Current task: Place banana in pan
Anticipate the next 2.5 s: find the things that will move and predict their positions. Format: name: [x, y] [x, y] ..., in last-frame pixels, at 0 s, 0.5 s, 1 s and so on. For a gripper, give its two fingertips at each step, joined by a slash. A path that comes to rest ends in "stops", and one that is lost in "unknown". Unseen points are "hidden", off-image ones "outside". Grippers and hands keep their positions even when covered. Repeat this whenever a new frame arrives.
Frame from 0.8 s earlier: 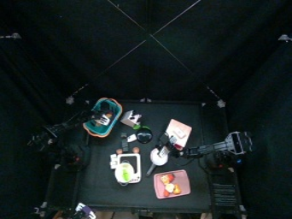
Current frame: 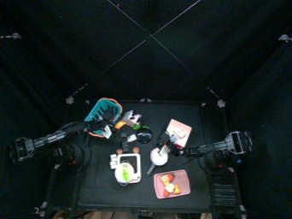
yellow toy banana: [119, 125] [133, 141] [146, 149] [155, 152] [158, 155] [160, 155]
robot's left gripper: [118, 126]/[121, 131] [130, 142]/[132, 149] [145, 148]/[146, 156] [154, 152]/[155, 160] [158, 154]/[158, 162] [159, 154]/[160, 163]
robot's right gripper: [154, 145]/[160, 138] [162, 141]/[168, 134] [166, 141]/[172, 135] [169, 141]/[175, 135] stops

